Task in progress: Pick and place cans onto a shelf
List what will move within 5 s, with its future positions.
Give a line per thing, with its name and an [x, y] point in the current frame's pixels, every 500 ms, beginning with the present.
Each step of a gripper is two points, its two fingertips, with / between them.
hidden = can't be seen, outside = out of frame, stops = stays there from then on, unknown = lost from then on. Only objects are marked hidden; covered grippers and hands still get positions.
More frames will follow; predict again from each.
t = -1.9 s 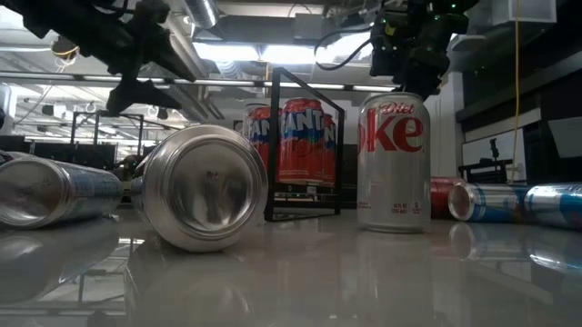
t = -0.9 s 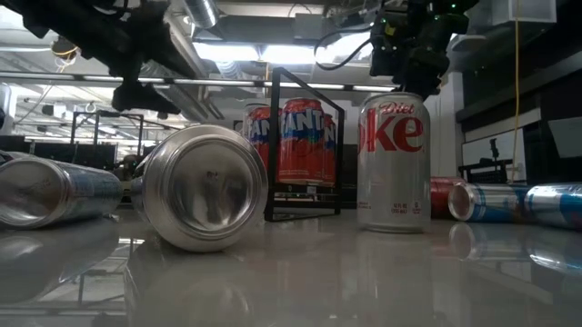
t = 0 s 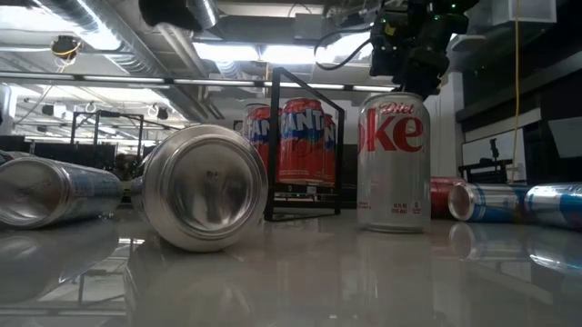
robot's left gripper: [200, 30]/outside outside outside outside outside outside outside outside outside outside outside

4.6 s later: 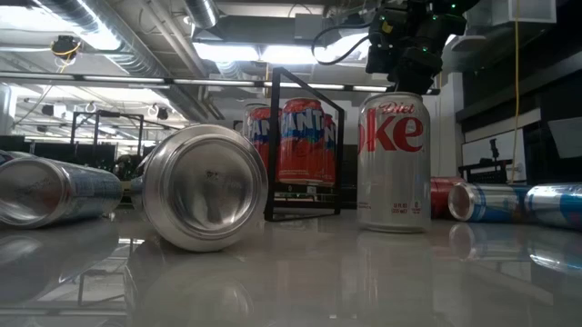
white Celsius can: hidden hidden [27, 109] [73, 70] [149, 46] [195, 62] [202, 91] [209, 119] [218, 140] stops
robot's left gripper: outside outside outside outside outside [203, 17]/[194, 4] [210, 56]/[202, 49] [214, 85]/[206, 79] [227, 112]/[221, 106] [226, 114]/[222, 108] [222, 116]/[219, 108]

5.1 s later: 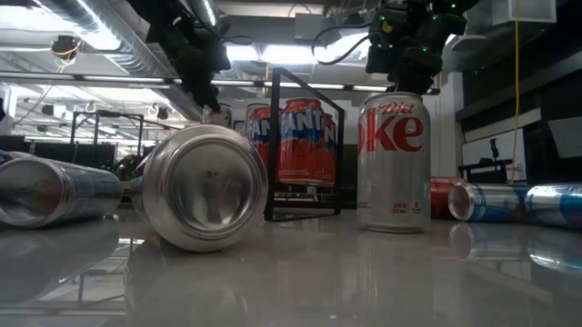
white Celsius can: [216, 144] [216, 146] [220, 146] [221, 147] [221, 147] [221, 147] [223, 147] [225, 147] [227, 147] [231, 147] [235, 147]
robot's left gripper: [222, 116]/[219, 108] [221, 119]/[218, 111] [225, 118]/[221, 111] [227, 118]/[223, 114] [231, 103]/[227, 99] [210, 77]/[211, 73] [177, 130]/[188, 127] [193, 128]/[207, 128] [197, 134]/[212, 134] [206, 144]/[222, 142] [203, 134]/[218, 134]

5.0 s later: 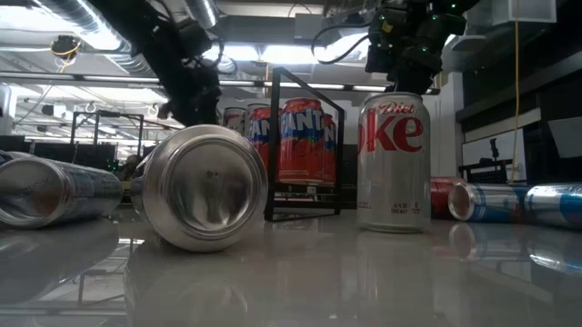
white Celsius can: hidden hidden hidden hidden hidden hidden hidden hidden hidden [13, 140] [60, 108]
silver soda can: [202, 188] [202, 188] [202, 188] [202, 188] [202, 188] [202, 188] [202, 188] [202, 188] [202, 188] [204, 188] [216, 189]
blue and silver can: [55, 193] [55, 193] [55, 193] [55, 193] [55, 193] [55, 193] [55, 193] [57, 193] [78, 193] [101, 193] [116, 193]
silver soda can: [18, 183] [18, 183] [18, 183] [18, 183] [18, 183] [18, 183] [18, 183] [21, 183] [31, 184] [68, 185] [100, 187]
robot's left gripper: [203, 134]/[218, 134] [166, 116]/[185, 107] [141, 98]/[168, 70] outside/[62, 52] outside outside outside outside outside outside [59, 116]/[87, 103]

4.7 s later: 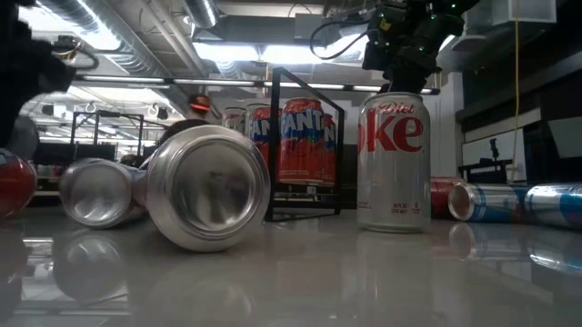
white Celsius can: [13, 140] [92, 87] [149, 60] [192, 20] [270, 29] [303, 83] [316, 127] [316, 124] [316, 135] stops
silver soda can: [206, 188] [223, 189] [222, 189] [214, 188] [199, 187] [202, 187] [206, 188] [202, 188] stops
blue and silver can: [108, 193] [121, 193] [122, 193] [115, 193] [97, 193] [75, 193] [55, 193] stops
silver soda can: [89, 186] [107, 187] [87, 186] [73, 186] [51, 185] [28, 184] [24, 184] [20, 184] stops
robot's left gripper: outside [121, 90]/[142, 72] [170, 55]/[185, 37] [221, 13]/outside [297, 4]/outside [333, 62]/[343, 33] [340, 100]/[352, 85] [341, 99]/[354, 80] [341, 113]/[355, 96] stops
robot's right gripper: [380, 118]/[373, 130] [380, 118]/[372, 130] [377, 117]/[370, 129] [366, 92]/[353, 106] [369, 55]/[344, 83] [379, 21]/[335, 50] outside outside [370, 19]/[313, 45] [359, 33]/[311, 52] [359, 33]/[310, 52]

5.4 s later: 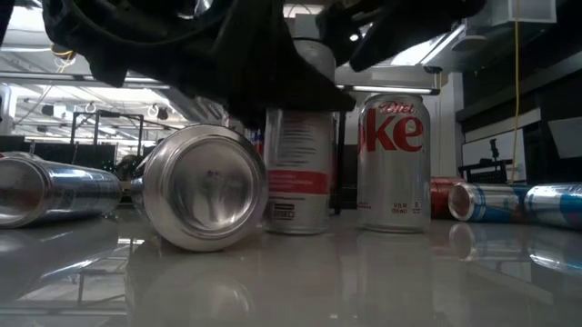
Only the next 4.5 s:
robot's left gripper: [337, 124]/[354, 106] [338, 108]/[355, 82] [336, 95]/[354, 66] [327, 37]/outside outside [233, 26]/outside [269, 84]/[275, 62] [267, 102]/[276, 87] [256, 110]/[266, 102] [247, 83]/[249, 60]
robot's right gripper: [353, 67]/[306, 78] [352, 77]/[306, 86] [350, 72]/[306, 82] [362, 20]/[323, 40] [361, 21]/[331, 42] [338, 73]/[322, 76] [323, 87]/[310, 86] [335, 79]/[312, 89] [336, 57]/[307, 81] [344, 69]/[321, 78]

